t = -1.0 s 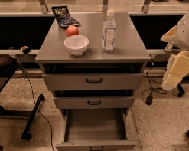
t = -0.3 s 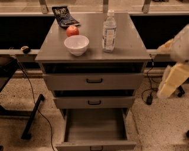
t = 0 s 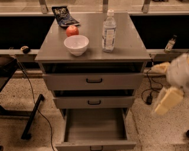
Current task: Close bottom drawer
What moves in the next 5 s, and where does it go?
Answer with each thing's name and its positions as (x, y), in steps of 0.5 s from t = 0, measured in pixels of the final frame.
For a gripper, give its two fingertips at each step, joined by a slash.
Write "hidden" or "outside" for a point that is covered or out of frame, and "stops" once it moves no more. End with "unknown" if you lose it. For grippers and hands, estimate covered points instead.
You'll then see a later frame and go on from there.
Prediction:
robot gripper with yellow fingers: (152, 69)/(154, 114) (152, 87)/(155, 134) (146, 94)/(147, 138) (140, 102)/(137, 142) (137, 107)/(132, 144) (133, 110)/(129, 145) (131, 115)/(128, 148) (130, 119)/(127, 150) (126, 122)/(125, 150) (123, 129)/(122, 150) (121, 137)/(121, 150)

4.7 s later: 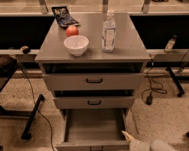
grey drawer with black handle: (96, 130) (96, 130) (96, 130) (96, 130) (96, 128) (96, 127) (95, 124) (95, 121) (95, 119) (95, 117) (95, 115)
robot gripper with yellow fingers: (122, 131)/(122, 150) (121, 140)/(121, 150) (120, 148)/(120, 150) (117, 148)/(117, 150) (115, 147)/(115, 149) (113, 145)/(113, 147) (110, 141)/(111, 142) (109, 137)/(109, 138) (107, 134)/(107, 136) (107, 131)/(106, 133) (106, 126)/(106, 128)

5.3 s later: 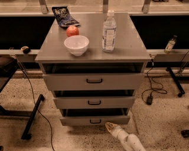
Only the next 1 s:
robot gripper with yellow fingers: (106, 123)/(105, 124) (105, 119)/(104, 121) (105, 118)/(104, 119)

